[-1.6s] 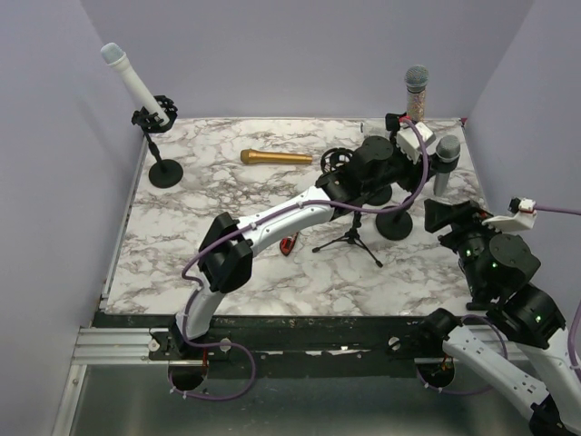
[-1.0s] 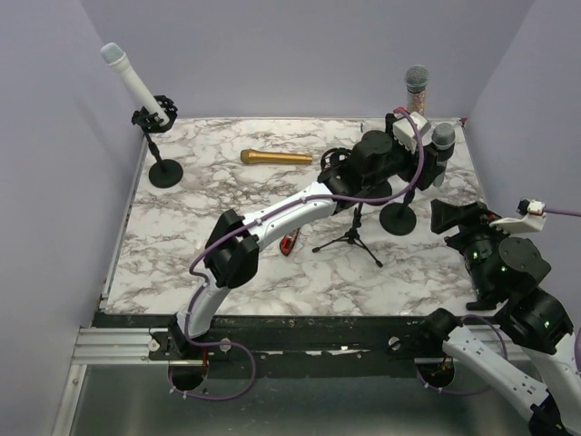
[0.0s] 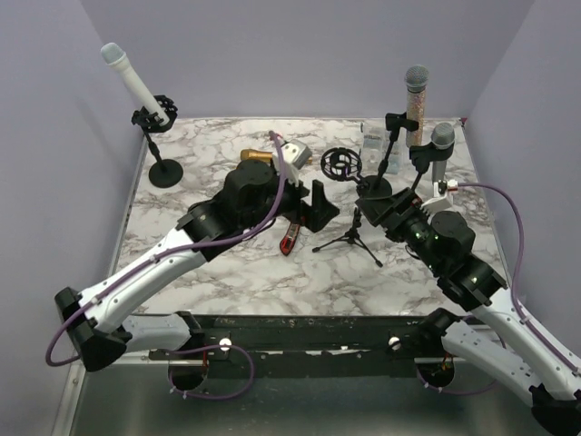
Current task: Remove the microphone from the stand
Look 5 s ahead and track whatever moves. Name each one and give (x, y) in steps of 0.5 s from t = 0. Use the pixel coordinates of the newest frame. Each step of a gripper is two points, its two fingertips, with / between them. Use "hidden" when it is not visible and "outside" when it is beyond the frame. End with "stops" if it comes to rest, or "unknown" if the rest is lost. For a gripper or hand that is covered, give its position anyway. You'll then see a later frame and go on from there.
black tripod stand with shock mount: (349, 205) (349, 205) (349, 205) (348, 210) (346, 217) (346, 217) (343, 214) (335, 201) (329, 190) stops
robot's left gripper: (311, 193)/(339, 211) (290, 208)/(318, 224) (290, 208)/(317, 223) (290, 209)/(317, 224) (290, 209)/(317, 224) (293, 211)/(319, 226) (280, 208)/(308, 225) (264, 212)/(292, 230) (252, 215)/(282, 231) (269, 214)/(298, 228) (278, 217)/(304, 232)
robot's right gripper: (359, 199)/(375, 211) (368, 183)/(377, 202) (367, 180)/(374, 199) (366, 193)/(373, 212) (361, 208)/(376, 225) (356, 238)/(377, 247) (358, 243)/(374, 250) (340, 226)/(352, 232) (333, 216)/(348, 225) (356, 227)/(372, 238) (390, 199)/(414, 213)

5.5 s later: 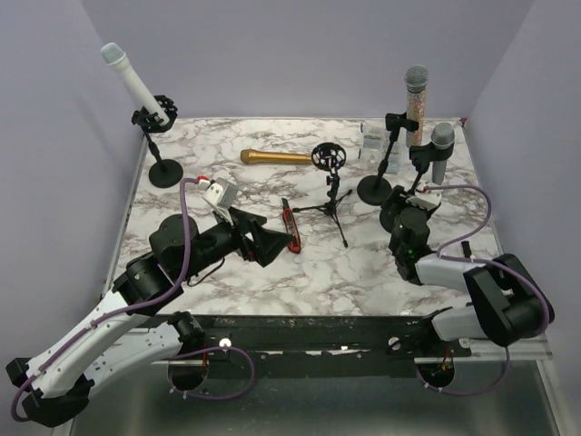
silver microphone: (441, 153) (441, 153) (441, 160) (415, 177) (410, 184) stops
black round-base stand with ring clip: (411, 192) (411, 192) (406, 202) (384, 218) stops
robot's left gripper: (269, 220)/(294, 237) (268, 223)/(293, 239) (271, 224)/(296, 240) (275, 224)/(299, 239) (277, 224)/(301, 239) (288, 219)/(312, 234) (309, 205)/(330, 224) (344, 205)/(361, 235) (364, 189)/(383, 220) (372, 184)/(391, 213) (374, 184)/(393, 213)
robot's right gripper: (397, 187)/(419, 196) (407, 184)/(414, 187) (405, 197)/(412, 200) (382, 214)/(389, 216) (374, 221)/(395, 227) (375, 237)/(392, 246) (391, 217)/(414, 218) (394, 180)/(430, 176) (393, 171)/(424, 163) (396, 173)/(428, 166) (397, 169)/(418, 165)

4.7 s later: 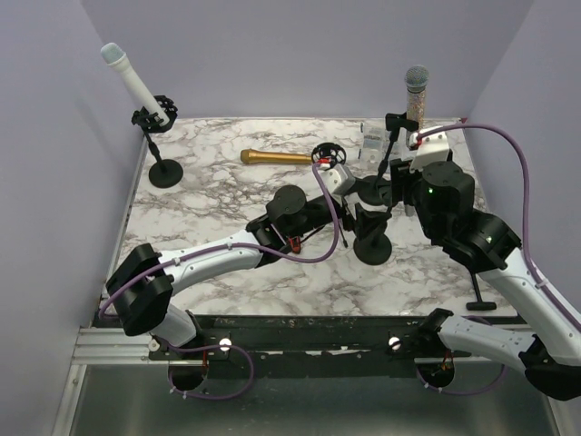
silver microphone: (410, 184) (410, 184) (410, 184) (410, 184) (410, 184) (410, 183) hidden (445, 143) (463, 132) (420, 133) (339, 168)
robot's left gripper: (372, 185)/(392, 214) (378, 183)/(397, 211) (384, 181)/(399, 203) (383, 175)/(400, 197) (385, 175)/(402, 194) (391, 181)/(398, 190) (390, 181)/(397, 190) (390, 180)/(399, 190) (388, 178)/(401, 192) (358, 182)/(378, 207) (285, 230)/(303, 261)
robot's right gripper: (398, 172)/(426, 166) (398, 169)/(419, 165) (398, 170)/(419, 165) (397, 170)/(418, 165) (397, 170)/(418, 165) (396, 170)/(418, 165) (398, 160)/(420, 155) (435, 125)/(460, 125) (495, 105)/(519, 109) (423, 115)/(444, 113) (326, 148)/(341, 139)

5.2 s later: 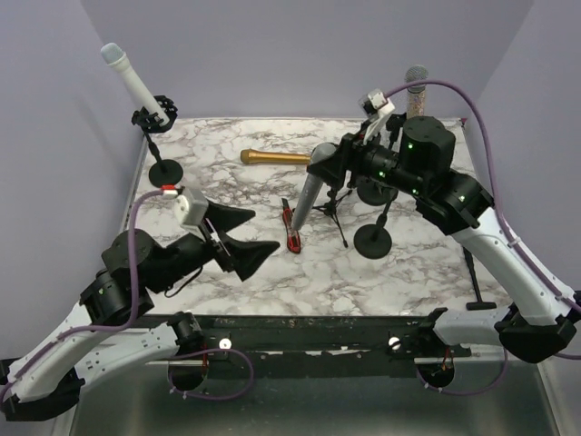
silver microphone: (312, 184) (297, 211) (294, 214) (266, 212) (256, 200) (267, 178) (267, 174) (268, 169) stops
robot's left gripper: (258, 213)/(281, 241) (276, 213)/(302, 222) (293, 214)/(302, 217) (265, 208)/(274, 207) (249, 207)/(251, 198) (263, 175)/(262, 167) (264, 184)/(263, 172) (269, 185)/(269, 157) (265, 204)/(272, 178) (284, 219)/(294, 205) (287, 215)/(303, 225)
robot's right gripper: (310, 166)/(322, 157) (295, 188)/(306, 182) (288, 190)/(299, 184) (314, 174)/(340, 166) (344, 167)/(371, 161) (368, 170)/(397, 166) (370, 173)/(401, 170) (376, 179)/(410, 178) (398, 175)/(436, 184) (388, 169)/(423, 181) (393, 168)/(418, 183)

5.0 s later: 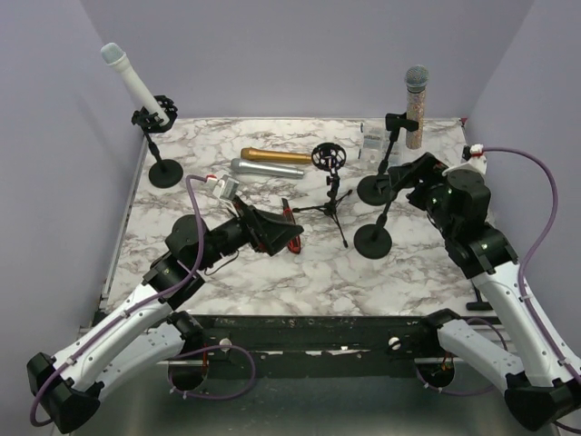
robot's left gripper: (285, 216)/(302, 226) (276, 224)/(296, 234) (276, 225)/(296, 235) (304, 200)/(326, 213) (310, 194)/(332, 211) (309, 196)/(331, 214) (342, 135)/(363, 151) (374, 102)/(393, 123) (377, 118)/(391, 134) (386, 112)/(396, 124) (386, 113)/(396, 125)
robot's right gripper: (393, 168)/(417, 183) (389, 183)/(408, 194) (383, 196)/(404, 208) (396, 153)/(428, 164) (398, 105)/(437, 108) (408, 99)/(437, 98) (406, 99)/(422, 98) (404, 100)/(419, 98) stops

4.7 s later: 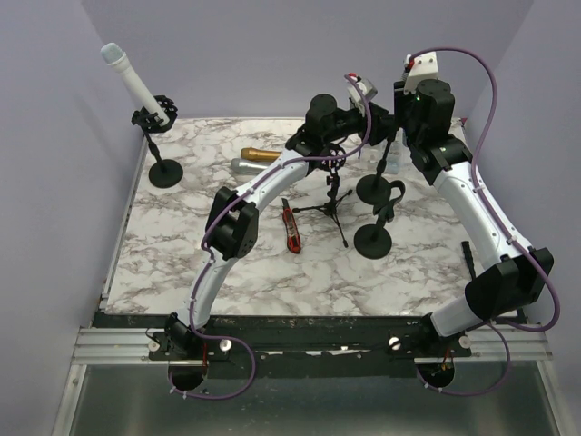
robot's left gripper: (386, 112)/(396, 125) (388, 115)/(395, 125) (390, 119)/(395, 127) (387, 120)/(392, 127) (379, 128)/(390, 143) (382, 113)/(389, 125) (382, 119)/(388, 128) (385, 120)/(389, 127) (375, 121)/(386, 135) (381, 114)/(390, 131) (381, 117)/(388, 132)

